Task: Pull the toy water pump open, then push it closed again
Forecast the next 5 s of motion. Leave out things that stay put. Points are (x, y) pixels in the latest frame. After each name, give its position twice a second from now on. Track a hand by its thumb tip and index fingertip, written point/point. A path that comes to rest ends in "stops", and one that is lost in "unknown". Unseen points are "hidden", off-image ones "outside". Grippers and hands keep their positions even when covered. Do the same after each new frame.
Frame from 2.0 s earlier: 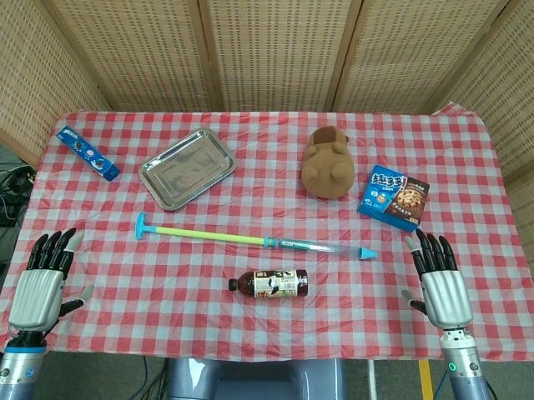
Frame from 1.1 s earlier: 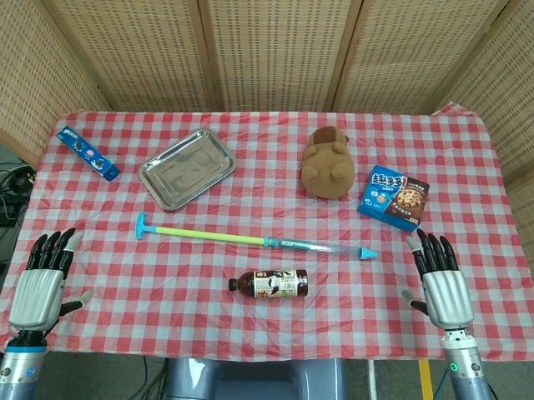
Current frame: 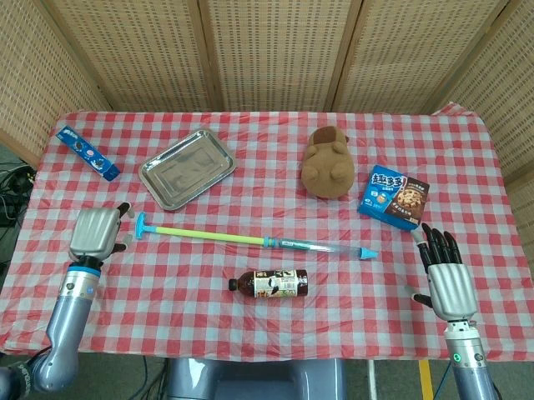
toy water pump: (257, 241) (257, 241) (257, 241) (257, 241) (257, 241) (257, 241) (259, 243) (253, 243) (249, 238) (250, 233) (248, 216)
left hand: (131, 236)/(133, 215) (156, 227)/(157, 207) (160, 231)/(163, 215) (164, 233)/(166, 220) (167, 234)/(168, 222) (168, 235)/(170, 223) (168, 233)/(169, 221) (160, 228)/(162, 217) (155, 219)/(156, 209) (150, 210)/(152, 200) (144, 199)/(144, 188)
right hand: (406, 287)/(411, 231) (408, 285)/(415, 228) (408, 283)/(415, 227) (408, 283)/(415, 227) (409, 283)/(416, 227) (409, 284)/(415, 228) (407, 285)/(413, 228) (406, 287)/(412, 230) (400, 284)/(406, 227) (388, 269)/(394, 216) (373, 263)/(373, 214)

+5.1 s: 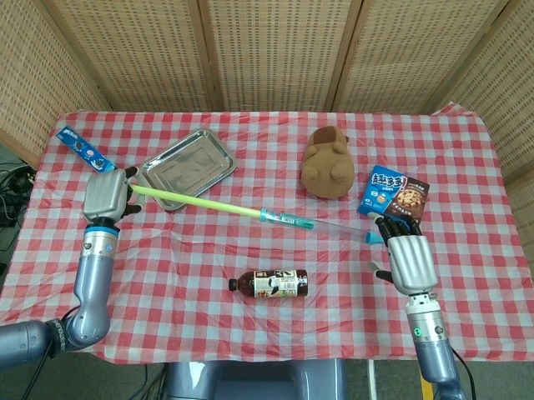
toy water pump: (248, 212) (255, 209) (259, 213) (259, 212) (251, 210) (248, 212) (247, 215) (248, 220) (254, 223) (261, 224) (260, 223)
left hand: (143, 197)/(143, 185) (149, 194)/(149, 182) (151, 197)/(151, 185) (151, 197)/(150, 184) (143, 196)/(143, 185) (140, 198)/(140, 187) (144, 202)/(144, 191) (157, 212)/(158, 200) (174, 219)/(175, 207) (191, 223)/(193, 212) (202, 222)/(204, 211)
right hand: (370, 262)/(369, 214) (361, 254)/(360, 219) (359, 249)/(360, 220) (370, 245)/(373, 218) (373, 246)/(377, 228) (372, 246)/(376, 231) (367, 243)/(370, 229) (357, 240)/(360, 227) (351, 239)/(354, 226) (344, 238)/(346, 225) (334, 237)/(336, 223)

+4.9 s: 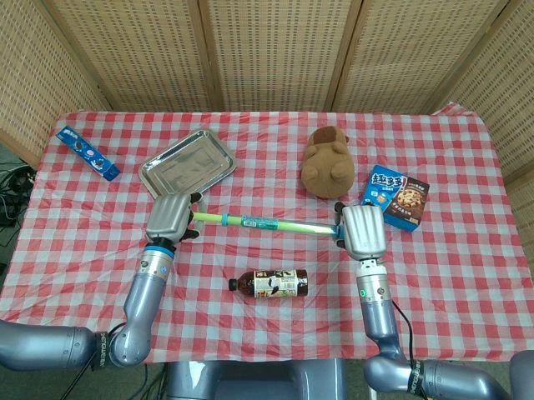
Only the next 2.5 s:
toy water pump: (260, 223) (261, 223) (263, 224) (270, 219) (273, 216) (273, 216)
left hand: (201, 222)/(203, 211) (206, 222)/(208, 211) (210, 224)/(212, 211) (202, 229)/(203, 202) (191, 238)/(196, 198) (153, 260)/(154, 207)
right hand: (335, 237)/(337, 223) (330, 237)/(331, 223) (326, 238)/(327, 222) (335, 238)/(334, 200) (352, 250)/(350, 198) (366, 278)/(360, 223)

